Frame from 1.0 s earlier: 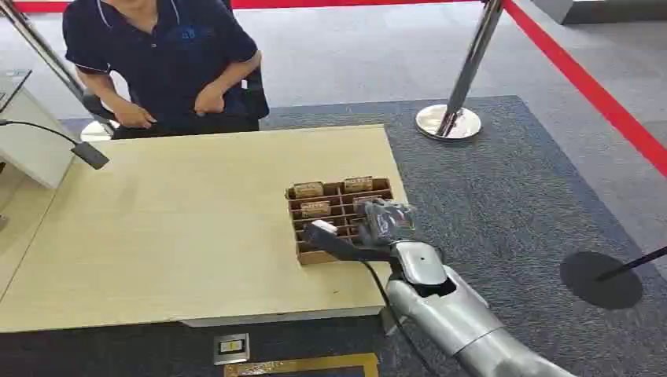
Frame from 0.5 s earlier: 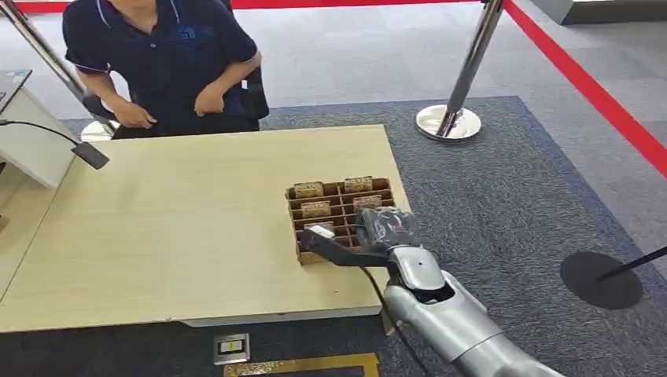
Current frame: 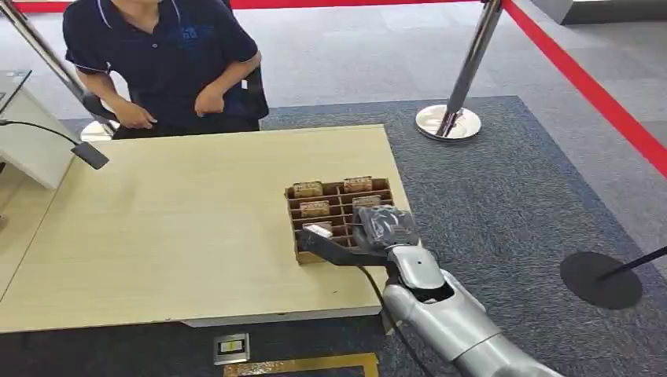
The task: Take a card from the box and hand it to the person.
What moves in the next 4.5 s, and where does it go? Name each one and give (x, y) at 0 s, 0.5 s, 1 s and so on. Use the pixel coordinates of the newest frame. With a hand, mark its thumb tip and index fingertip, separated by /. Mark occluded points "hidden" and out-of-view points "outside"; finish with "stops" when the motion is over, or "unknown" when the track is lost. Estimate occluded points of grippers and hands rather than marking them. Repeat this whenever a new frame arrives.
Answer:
brown wooden compartment box: (344, 221) (338, 217) (338, 217) (344, 221) (354, 228) (360, 233) stops
gold-brown printed card: hidden hidden (356, 203) (344, 187) (324, 161) (309, 147) (303, 154) (300, 157) (200, 164) (196, 175)
five-fingered robot hand: (356, 230)/(361, 215) (345, 217)/(350, 202) (340, 205)/(340, 186) (331, 188)/(327, 170) (318, 168)/(314, 153) (310, 159)/(305, 146) (308, 166)/(303, 153) (311, 171)/(307, 158) (287, 194)/(305, 137) (321, 182)/(366, 123)
human hand on the left: (156, 120)/(150, 127) (155, 121)/(149, 127) (152, 122)/(146, 129) (149, 126)/(142, 132) (147, 131)/(137, 136) (132, 123)/(123, 129) (100, 94)/(96, 104) (56, 64)/(50, 73) (10, 48)/(1, 56) outside
human hand on the right: (196, 108)/(199, 117) (197, 108)/(200, 117) (239, 160)/(263, 161) (268, 192)/(296, 187) (290, 212)/(308, 202) (305, 208)/(311, 201) (308, 169)/(298, 177) (307, 149)/(291, 160) (208, 155)/(218, 159) (205, 168)/(223, 172)

